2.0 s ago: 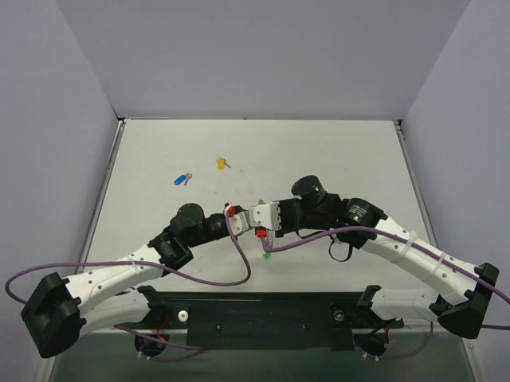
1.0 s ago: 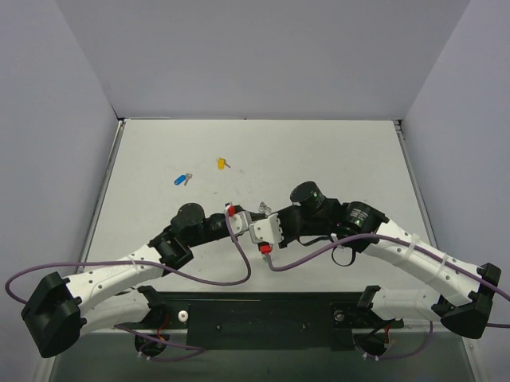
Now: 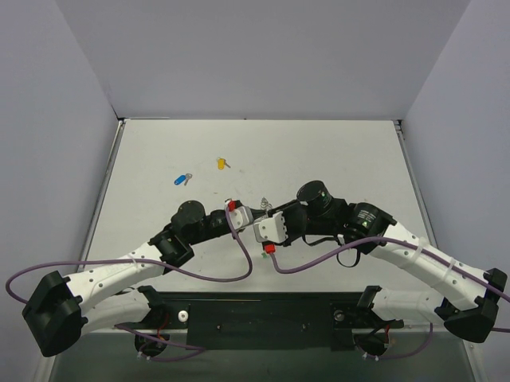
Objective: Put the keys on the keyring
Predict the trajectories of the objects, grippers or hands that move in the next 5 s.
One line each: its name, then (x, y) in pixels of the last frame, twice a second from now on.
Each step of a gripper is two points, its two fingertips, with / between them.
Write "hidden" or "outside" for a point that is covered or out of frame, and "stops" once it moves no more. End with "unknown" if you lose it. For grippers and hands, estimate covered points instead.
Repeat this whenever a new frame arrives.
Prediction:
metal keyring with green tag: (265, 225) (265, 226) (265, 225) (265, 225) (265, 225) (265, 225) (265, 225) (266, 221) (270, 219) (277, 228) (278, 232)
robot's left gripper: (265, 212)/(265, 212) (265, 211)/(265, 211) (265, 211)/(265, 211) (265, 211)/(265, 211) (265, 211)/(265, 211) (264, 211)/(264, 211) (265, 210)/(265, 210) (264, 207)/(264, 207) (270, 205)/(270, 205) (279, 220)/(279, 220) (279, 224)/(279, 224)
robot's right gripper: (274, 221)/(272, 211) (270, 217)/(269, 210) (269, 215)/(268, 209) (271, 216)/(270, 208) (269, 213)/(269, 210) (270, 214)/(269, 211) (272, 215)/(271, 213) (275, 217)/(273, 211) (289, 206)/(298, 183) (288, 212)/(294, 195) (288, 228)/(291, 217)

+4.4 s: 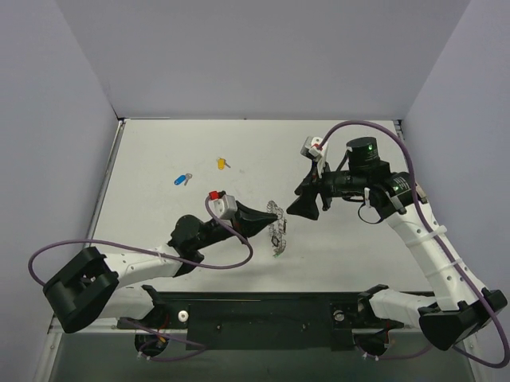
metal keyring with green tag: (277, 228) (278, 231) (279, 234) (280, 238) (281, 241) (282, 244) (281, 243) (280, 243) (294, 246) (313, 250) (314, 242)
robot's left gripper: (277, 216)/(277, 216) (278, 223)/(278, 223) (281, 228)/(281, 228) (281, 228)/(281, 228) (281, 228)/(281, 228) (281, 227)/(281, 227) (280, 228)/(280, 228) (280, 228)/(280, 228) (277, 224)/(280, 228) (261, 199)/(270, 217) (288, 205)/(291, 220)
robot's right gripper: (287, 209)/(295, 192) (290, 228)/(293, 217) (283, 224)/(286, 215) (284, 229)/(288, 221) (283, 231)/(287, 222) (282, 230)/(284, 224) (282, 231)/(283, 227) (283, 230)/(283, 228) (286, 230)/(286, 228) (314, 236)/(313, 233) (319, 229)/(317, 226)

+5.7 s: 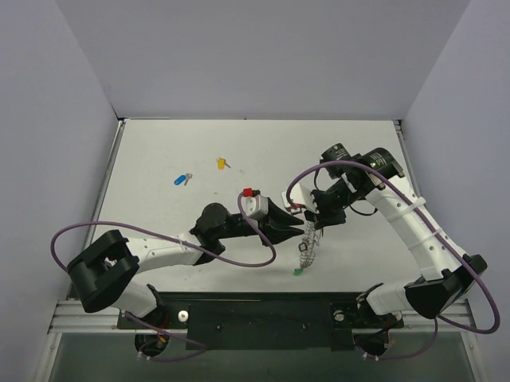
metal keyring with green tag: (308, 244) (309, 242) (307, 242) (304, 241) (302, 244) (298, 243) (296, 241) (296, 239) (296, 237) (291, 233) (287, 228)
robot's left gripper: (303, 222)/(304, 231) (303, 224)/(305, 232) (303, 224)/(305, 231) (304, 226)/(305, 229) (305, 228)/(305, 228) (299, 230)/(299, 230) (298, 225)/(298, 225) (298, 224)/(298, 224) (297, 223)/(297, 223) (295, 218)/(295, 218) (289, 211)/(289, 211)
robot's right gripper: (315, 228)/(315, 226) (311, 229)/(311, 226) (308, 227)/(308, 225) (306, 227)/(305, 224) (305, 228)/(304, 223) (308, 230)/(307, 219) (301, 225)/(303, 215) (302, 227)/(303, 221) (304, 224)/(304, 221) (304, 222)/(304, 219) (295, 225)/(296, 219)

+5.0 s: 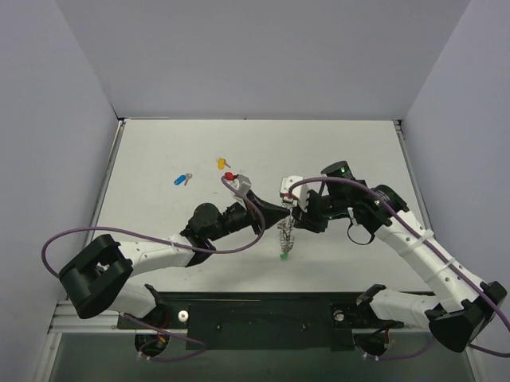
metal keyring with green tag: (287, 228) (290, 231) (291, 237) (290, 237) (292, 238) (301, 236) (306, 238) (304, 243) (299, 246) (298, 247) (295, 243)
robot's left gripper: (289, 211)/(289, 211) (292, 218)/(292, 218) (292, 223)/(292, 223) (292, 223)/(292, 223) (292, 223)/(292, 223) (290, 215)/(292, 227) (296, 210)/(299, 228) (302, 223)/(303, 236) (304, 228)/(304, 230) (302, 230)/(302, 230) (295, 223)/(295, 223)
robot's right gripper: (295, 225)/(296, 219) (297, 226)/(298, 214) (294, 228)/(294, 220) (294, 227)/(294, 221) (295, 225)/(295, 222) (303, 224)/(303, 222) (314, 231)/(314, 228) (309, 230)/(309, 228) (305, 231)/(305, 229) (305, 233)/(306, 224) (311, 243)/(310, 230)

